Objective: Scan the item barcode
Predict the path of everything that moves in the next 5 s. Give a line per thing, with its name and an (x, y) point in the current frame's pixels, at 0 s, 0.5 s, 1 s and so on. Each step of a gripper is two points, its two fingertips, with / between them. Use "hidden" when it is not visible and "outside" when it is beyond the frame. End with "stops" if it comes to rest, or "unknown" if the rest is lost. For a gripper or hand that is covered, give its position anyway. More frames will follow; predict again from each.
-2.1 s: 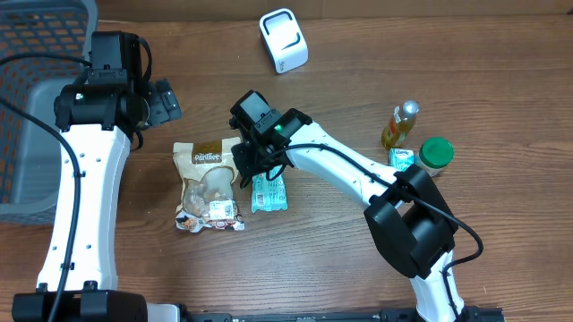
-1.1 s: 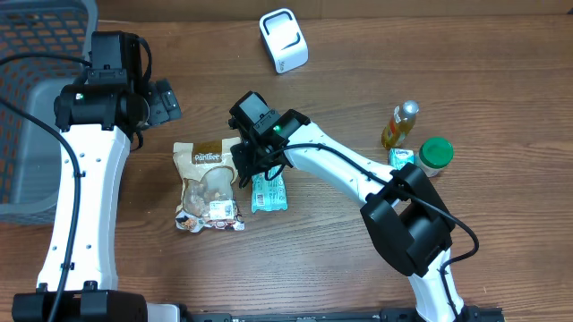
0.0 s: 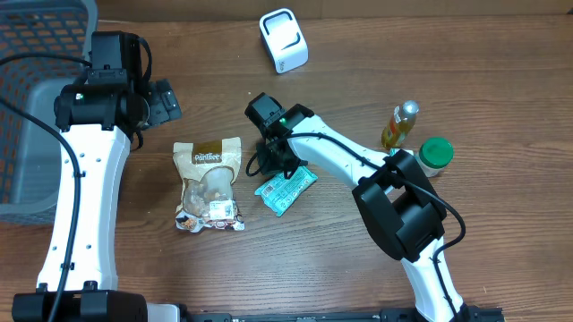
robot's right gripper: (275, 168)/(276, 168) (282, 148)/(288, 147) (289, 156)/(294, 155) (302, 171)/(307, 170) (317, 158)/(329, 158) (319, 147)/(331, 147) (307, 152)/(320, 152) (300, 171)/(316, 169) (295, 184)/(310, 182) (303, 182)/(322, 184) (298, 189)/(314, 193)

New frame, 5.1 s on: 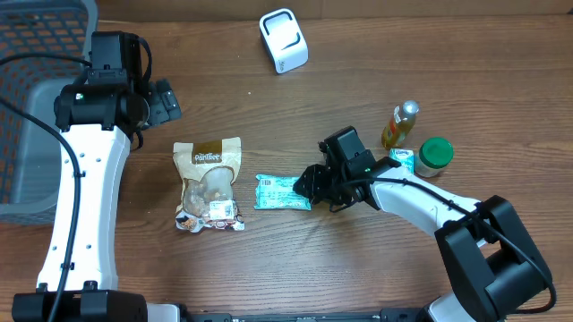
robot's right gripper: (297, 189)/(313, 193) (295, 192)/(306, 196) (295, 194)/(301, 195) (301, 192)/(301, 192) (302, 190)/(302, 190) stops

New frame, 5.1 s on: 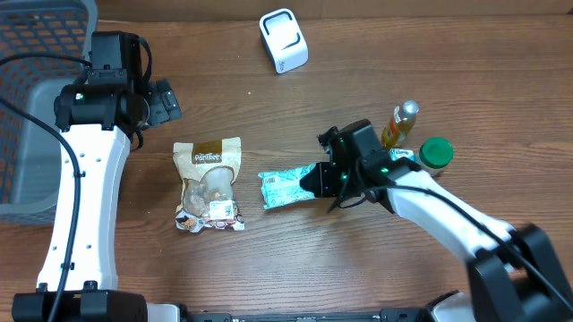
teal wipes packet: (290, 186) (314, 183) (321, 199) (320, 200) (320, 200) (320, 199) (318, 201) (315, 204) (312, 207) (312, 206) (304, 209)
robot's right gripper: (305, 184)/(305, 184) (340, 179)/(340, 179) (337, 198)/(337, 198) (337, 198)/(337, 198) (337, 197)/(337, 197) (337, 197)/(337, 197) (337, 197)/(337, 197) (331, 203)/(331, 203) (330, 204)/(330, 204) (330, 202)/(330, 202) (320, 204)/(320, 204)

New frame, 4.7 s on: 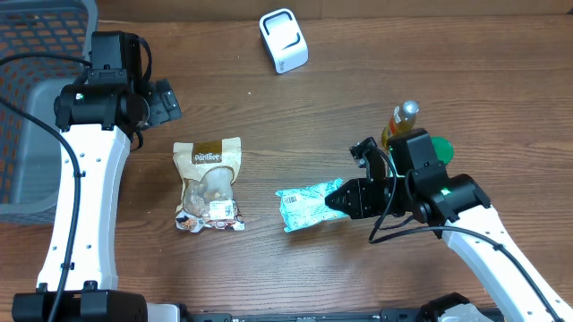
teal wipes packet: (312, 205) (299, 212) (300, 211) (301, 206) (306, 183) (310, 160) (316, 118) hidden (290, 28) (290, 30) (290, 34)
robot's right gripper: (330, 202)/(330, 202) (316, 207)/(316, 207) (316, 206)/(316, 206) (316, 205)/(316, 205) (315, 202)/(315, 202) (319, 183)/(320, 183) (336, 110)/(336, 110) (316, 55)/(316, 55) (298, 34)/(298, 34) (290, 19)/(290, 19) (296, 34)/(296, 34)

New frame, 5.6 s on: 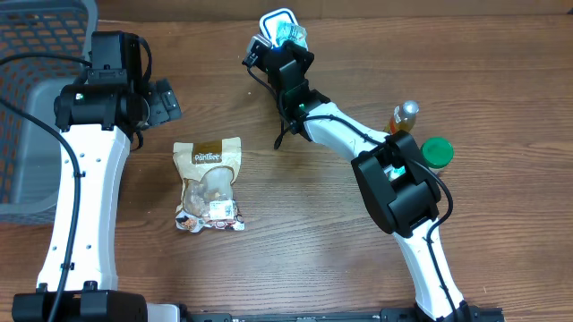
teal wipes packet: (290, 39) hidden hidden hidden (321, 136) (324, 152) (323, 167) (321, 172) (321, 172) (325, 182) (346, 185)
robot's right gripper: (290, 46)/(291, 46) (289, 48)/(289, 48) (290, 48)/(290, 48) (303, 40)/(303, 40) (324, 117)/(324, 117) (329, 158)/(329, 158) (329, 157)/(342, 154) (314, 143)/(327, 143) (284, 149)/(292, 149) (297, 168)/(306, 168) (317, 196)/(329, 195)

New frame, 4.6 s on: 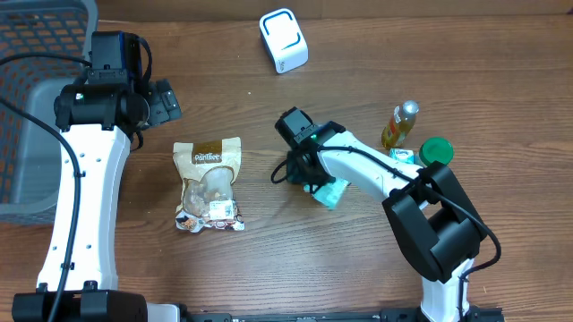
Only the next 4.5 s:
teal wipes packet: (326, 185) (352, 183) (372, 176) (372, 175) stops
beige and brown snack pouch: (209, 185) (209, 185) (209, 185) (209, 185) (209, 185) (209, 185) (209, 185) (209, 185) (214, 183) (261, 173)
robot's right gripper: (300, 177)/(311, 178) (322, 194)/(335, 194) (342, 187)/(355, 187) (332, 183)/(347, 184) (298, 177)/(315, 178) (256, 165)/(270, 163) (224, 156)/(236, 152) (217, 164)/(229, 161) (233, 171)/(244, 167) (282, 174)/(296, 173)

